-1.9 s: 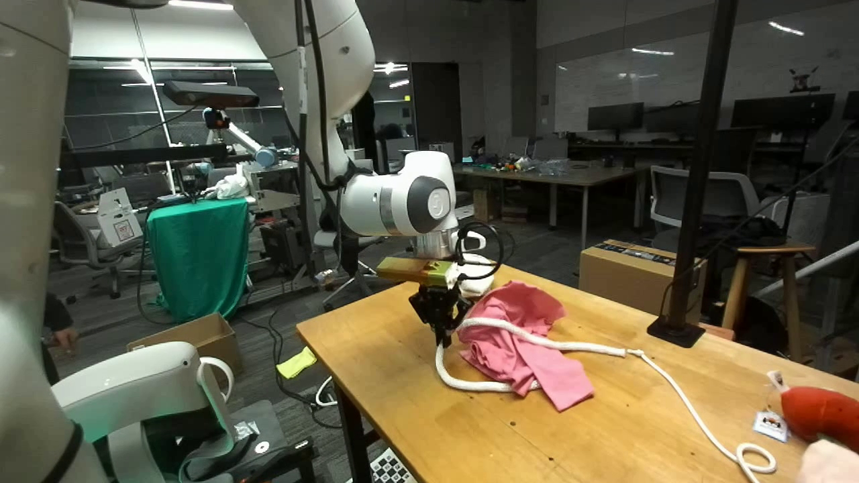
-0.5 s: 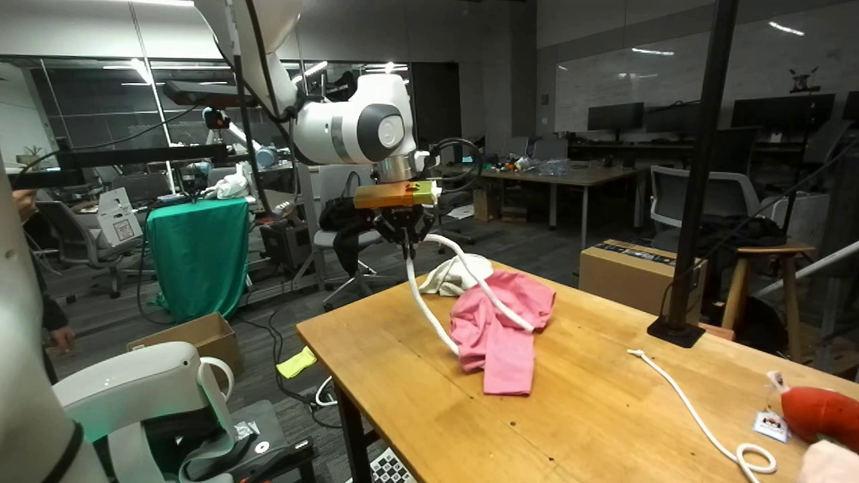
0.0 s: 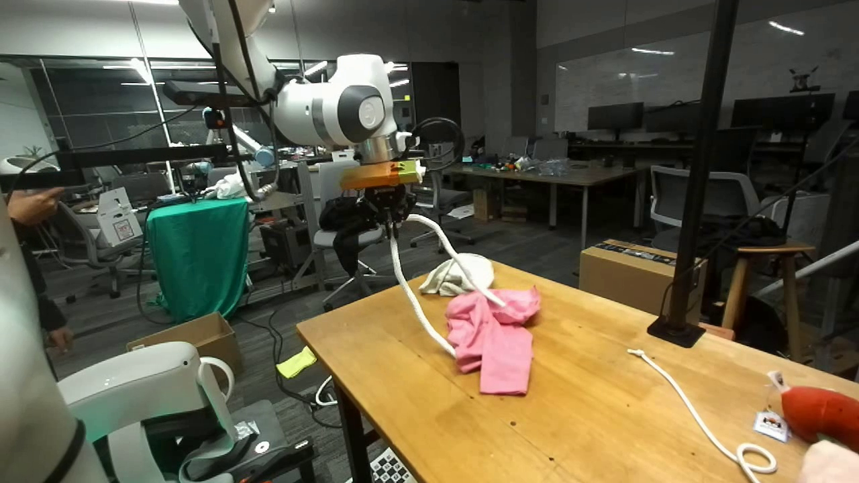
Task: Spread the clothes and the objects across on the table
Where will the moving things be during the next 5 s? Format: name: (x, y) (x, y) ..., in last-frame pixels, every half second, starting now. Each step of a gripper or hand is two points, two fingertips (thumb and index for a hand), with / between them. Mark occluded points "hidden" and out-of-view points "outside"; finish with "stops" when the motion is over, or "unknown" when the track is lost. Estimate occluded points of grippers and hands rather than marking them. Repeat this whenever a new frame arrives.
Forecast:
thick white rope: (435, 276) (412, 273) (395, 265) (379, 257) (362, 252) (351, 272) (367, 292) (371, 305) (362, 313) (350, 321) (361, 326)
human hand on the right: (71, 337)/(66, 354) (71, 337)/(66, 354) (71, 337)/(66, 354) (71, 337)/(66, 354) (73, 336)/(69, 353) (78, 335)/(72, 353) (80, 334)/(75, 353) (82, 335)/(77, 353) (87, 333)/(82, 350) (93, 329)/(87, 347) (95, 329)/(90, 347)
human hand on the left: (32, 192)/(64, 189) (40, 192)/(78, 190) (34, 176)/(68, 178) (27, 160)/(56, 166) (29, 190)/(56, 199) (36, 217)/(51, 228) outside outside outside outside outside
gripper: (396, 235)/(392, 236) (376, 229)/(372, 229) (367, 220)/(363, 219) (356, 208)/(352, 207) (342, 202)/(337, 201) (335, 227)/(331, 225) (345, 268)/(340, 266) (350, 291)/(346, 288) (337, 305)/(333, 302) (304, 307)/(300, 305) (322, 316)/(318, 314)

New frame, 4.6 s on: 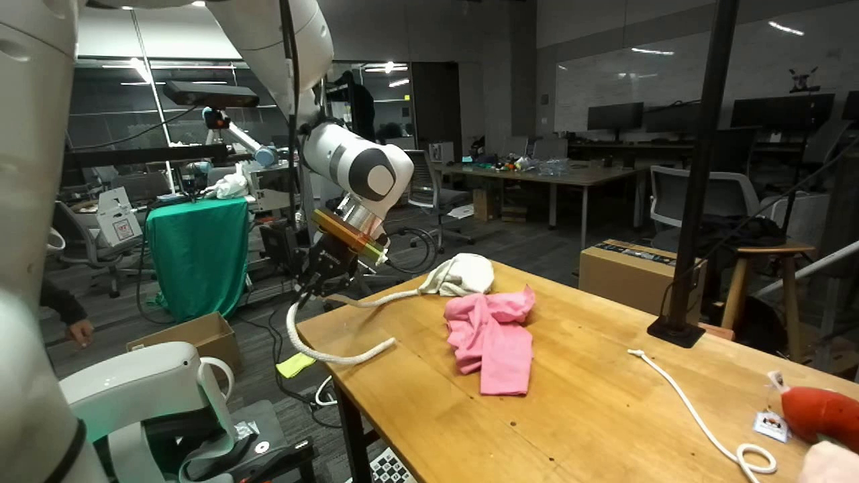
thick white rope: (348, 322) (364, 327) (380, 332) (384, 340) (384, 349) stops
gripper: (301, 308)/(296, 305) (332, 319)/(327, 317) (347, 332)/(342, 330) (351, 348)/(347, 346) (352, 369)/(348, 366) (358, 373)/(346, 365) (387, 371)/(350, 353) (449, 350)/(403, 340) (479, 335)/(436, 328) (500, 328)/(460, 325) (499, 330)/(461, 327)

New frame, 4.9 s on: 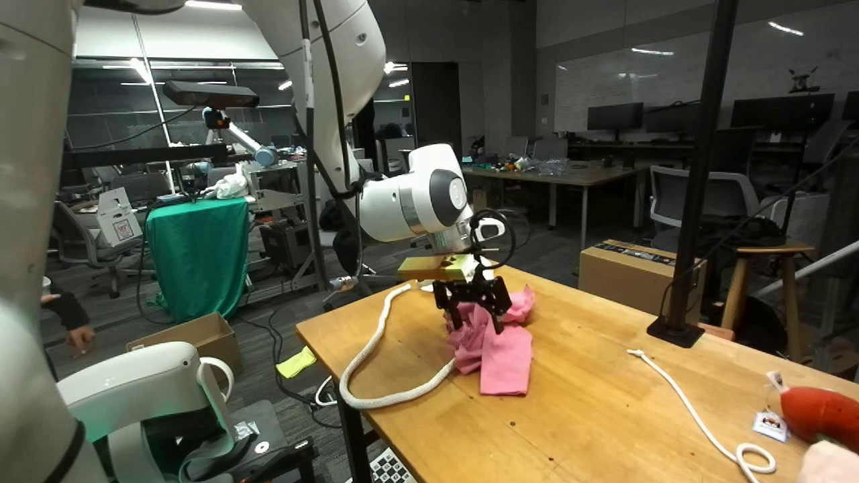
pink cloth: (493, 335) (494, 336) (496, 336) (501, 336) (516, 334) (523, 331) stops
human hand on the left: (40, 290)/(59, 297) (47, 304)/(76, 309) (54, 318)/(93, 321) (62, 328)/(109, 330) (77, 325)/(126, 326) (74, 313)/(121, 311) outside outside outside outside outside
gripper: (499, 330)/(461, 327) (506, 327)/(468, 323) (517, 325)/(479, 322) (531, 332)/(492, 330) (557, 324)/(517, 322) (561, 316)/(522, 315) (558, 306)/(520, 305) (549, 291)/(510, 291) (557, 319)/(512, 315) (571, 378)/(521, 358) (592, 415)/(537, 375)

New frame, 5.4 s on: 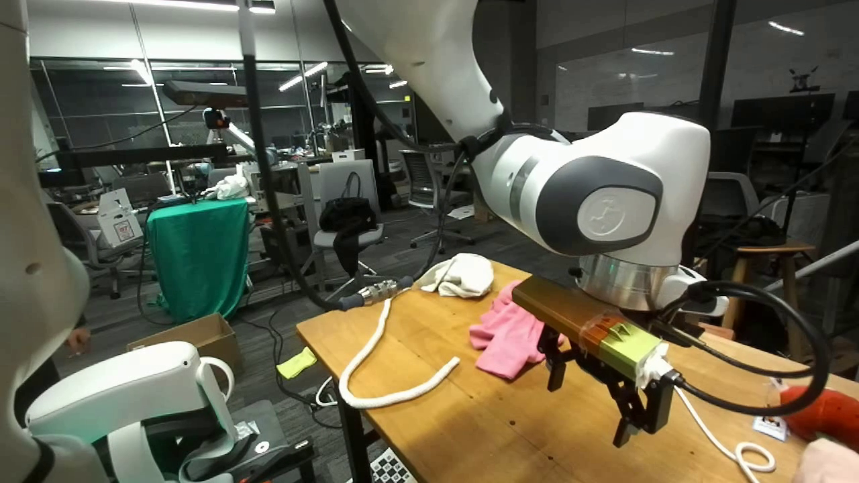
gripper: (620, 442)/(557, 393) (622, 476)/(559, 419) outside/(568, 463) outside outside outside outside outside (576, 427)/(572, 425) (584, 450)/(569, 440) outside

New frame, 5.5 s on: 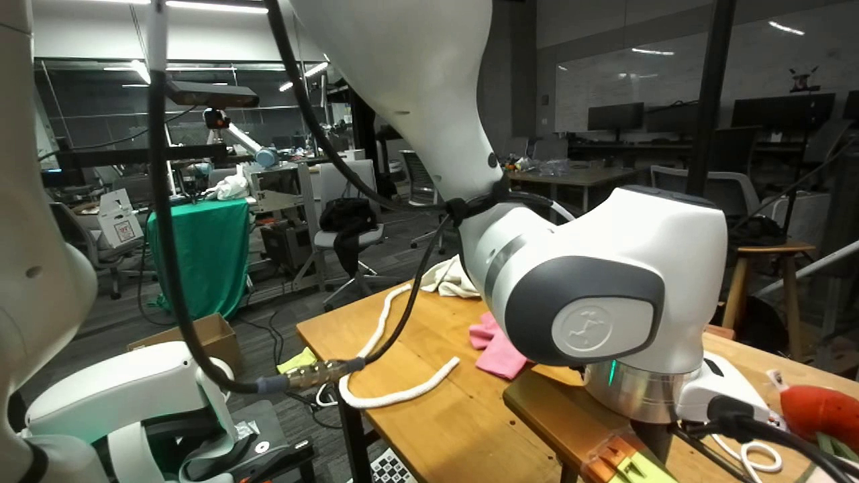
thin white rope: (714, 429) (714, 429) (714, 429) (714, 429) (714, 429) (709, 434) (695, 435) (679, 435) (652, 427) (621, 417) (591, 407)
gripper: outside outside outside outside outside outside outside (544, 466)/(542, 464) (509, 415)/(507, 414) (493, 388)/(491, 387) (491, 366)/(488, 365)

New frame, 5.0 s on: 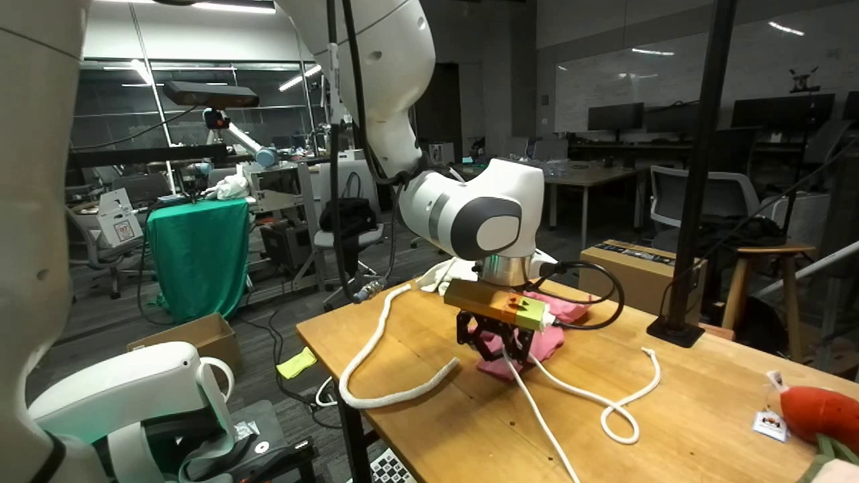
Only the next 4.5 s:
thin white rope: (591, 407) (578, 404) (576, 396) (580, 373) (588, 370) (594, 368) (594, 354) (575, 328) (566, 316) (569, 319)
gripper: (491, 366)/(488, 365) (487, 343)/(486, 342) (500, 308)/(499, 308) (532, 269)/(531, 269) (556, 257)/(555, 257) (580, 259)/(579, 258) (572, 245)/(571, 244) (550, 215)/(550, 214) (553, 208)/(552, 207) (588, 243)/(587, 242)

